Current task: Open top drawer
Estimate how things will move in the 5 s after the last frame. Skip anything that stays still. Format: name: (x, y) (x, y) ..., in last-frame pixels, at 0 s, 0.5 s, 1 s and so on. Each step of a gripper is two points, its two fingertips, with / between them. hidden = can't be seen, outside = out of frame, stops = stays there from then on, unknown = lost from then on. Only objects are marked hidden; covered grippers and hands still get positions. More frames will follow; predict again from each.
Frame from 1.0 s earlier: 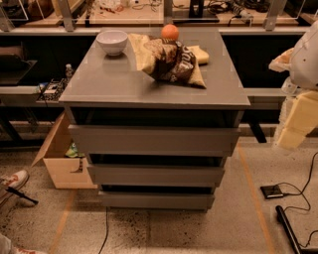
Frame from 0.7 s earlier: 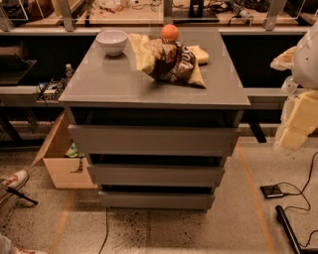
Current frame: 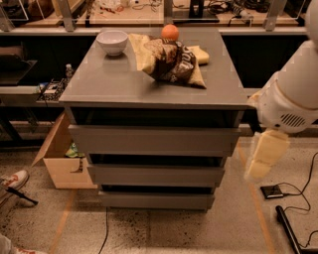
gray drawer: (154, 130) (154, 130) (154, 130) (154, 130) (154, 130) (154, 130) (154, 130) (154, 131) (154, 134) (154, 139) (153, 142)
robot gripper with yellow fingers: (248, 101)/(252, 179) (231, 120)/(230, 190) (218, 124)/(215, 190) (207, 121)/(205, 183) (198, 116)/(196, 174) (194, 115)/(190, 168) (193, 115)/(188, 164) (195, 122)/(191, 159) (200, 132)/(197, 152) (201, 140)/(199, 154) (204, 146)/(203, 158)

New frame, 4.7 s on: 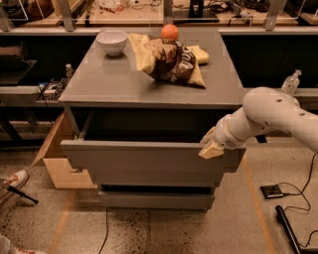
gray drawer: (154, 140) (153, 143) (153, 145) (153, 147) (153, 149) (152, 152) (152, 156) stops
robot gripper with yellow fingers: (201, 142)/(200, 155) (206, 148)/(205, 159) (209, 152)/(208, 163) (210, 155)/(209, 167) (210, 157)/(208, 169) (212, 162)/(211, 175) (215, 167)/(213, 180) (217, 170)/(215, 183) (217, 170)/(215, 183) (218, 166)/(214, 186) (223, 149)/(213, 202)

